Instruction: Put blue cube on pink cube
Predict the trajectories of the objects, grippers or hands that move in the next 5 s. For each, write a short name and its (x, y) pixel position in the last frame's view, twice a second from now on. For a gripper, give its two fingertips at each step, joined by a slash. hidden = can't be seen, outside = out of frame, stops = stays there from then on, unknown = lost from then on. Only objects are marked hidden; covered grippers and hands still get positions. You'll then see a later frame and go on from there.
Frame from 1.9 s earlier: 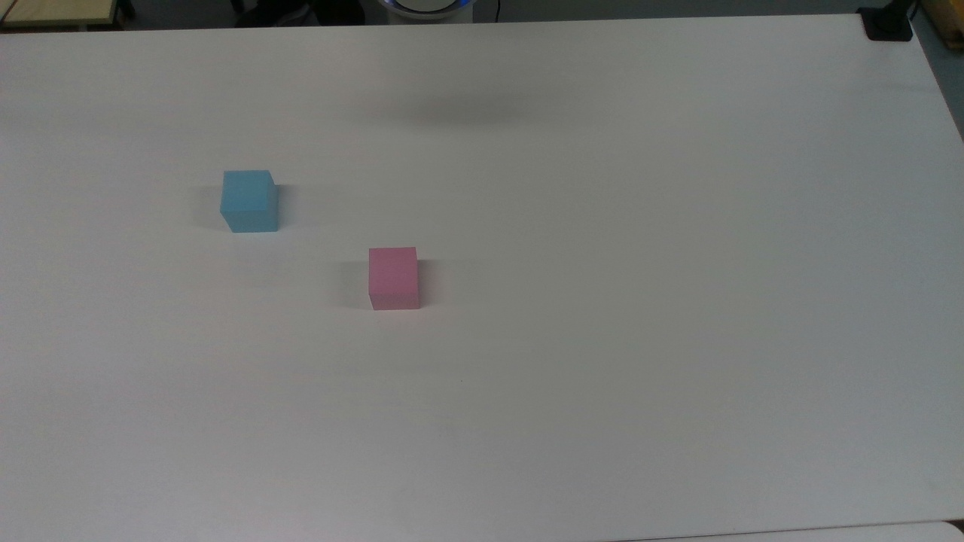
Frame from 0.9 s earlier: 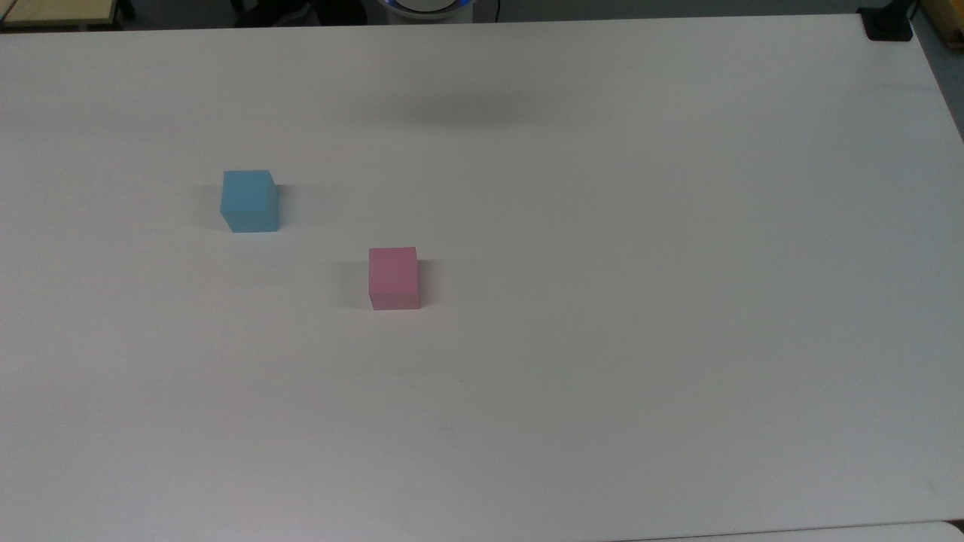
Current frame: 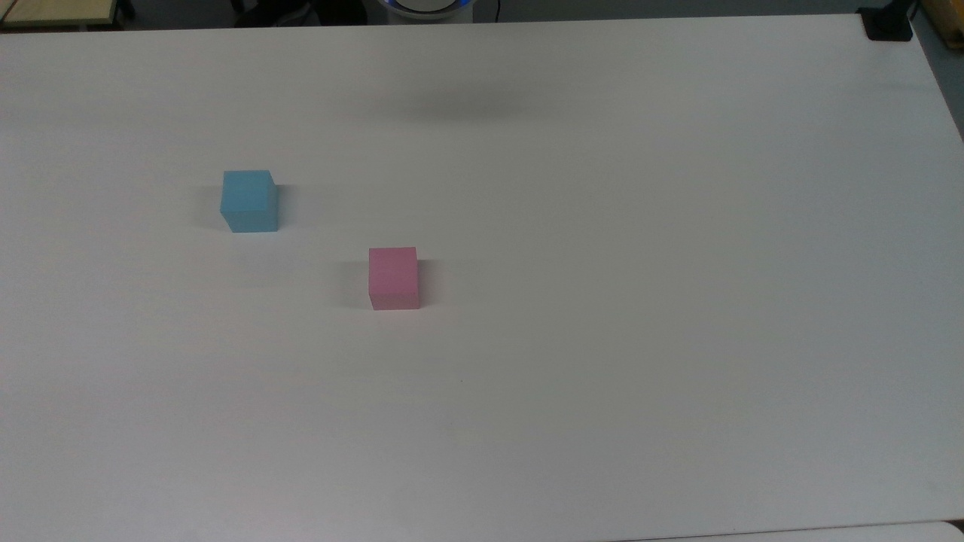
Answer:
gripper: outside outside outside outside outside (173, 13)/(258, 20) (176, 106)/(251, 113) (193, 153)/(263, 161) (205, 176)/(272, 184) (221, 187)/(275, 193) (227, 184)/(269, 188)

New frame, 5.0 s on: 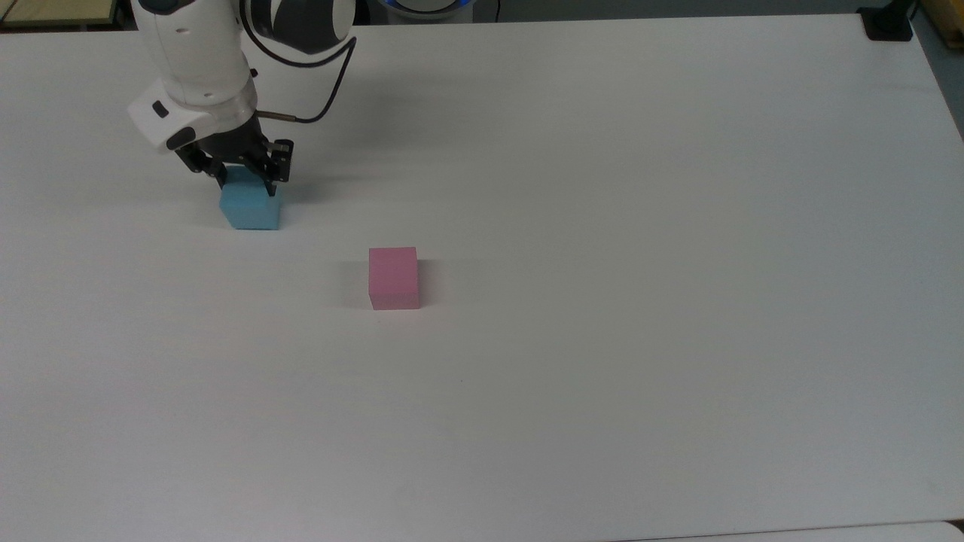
blue cube: (252, 199) (271, 137) (309, 110) (344, 157) (375, 216) (377, 243) (389, 256) stops
gripper: (227, 185)/(269, 189) (250, 123)/(298, 128) (281, 96)/(335, 98) (315, 139)/(368, 141) (348, 201)/(397, 204) (352, 228)/(399, 233) (363, 242)/(409, 246) (353, 241)/(422, 249) (329, 190)/(404, 210) (279, 55)/(362, 82) outside

